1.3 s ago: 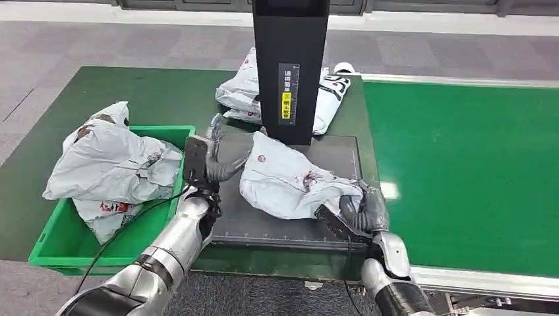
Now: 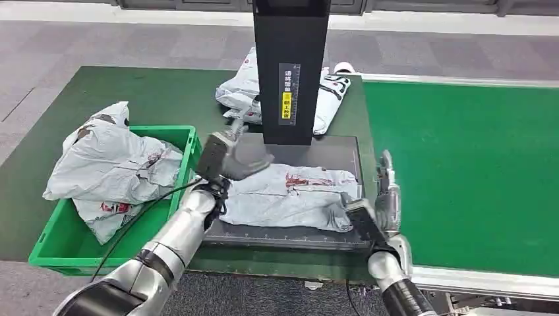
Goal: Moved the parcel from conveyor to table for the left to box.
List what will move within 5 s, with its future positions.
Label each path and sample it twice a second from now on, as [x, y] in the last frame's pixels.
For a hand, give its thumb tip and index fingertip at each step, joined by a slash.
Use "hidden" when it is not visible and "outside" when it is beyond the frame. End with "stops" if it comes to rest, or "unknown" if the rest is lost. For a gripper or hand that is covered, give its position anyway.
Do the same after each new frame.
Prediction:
white plastic parcel with red print: [287, 196] [293, 198] [256, 157] [190, 86] [147, 97] [119, 163] [113, 179] [121, 161] [120, 168] stops
left robot hand: [272, 158]/[245, 112] [280, 190]/[280, 168] [248, 165]/[249, 152] [189, 102]/[175, 87] [135, 108]/[119, 92] [84, 161]/[76, 144] [80, 168]/[71, 144] [108, 145]/[93, 108] [176, 169]/[164, 128] [175, 148]/[150, 107] [171, 127]/[132, 83]
right robot hand: [344, 195]/[385, 153] [374, 178]/[417, 141] [388, 177]/[432, 143] [392, 187]/[435, 154] [400, 193]/[443, 162] [411, 197]/[453, 168] [419, 199]/[462, 171] [427, 198]/[472, 173] [430, 194]/[474, 170] [429, 197]/[473, 174] [414, 192]/[464, 164]

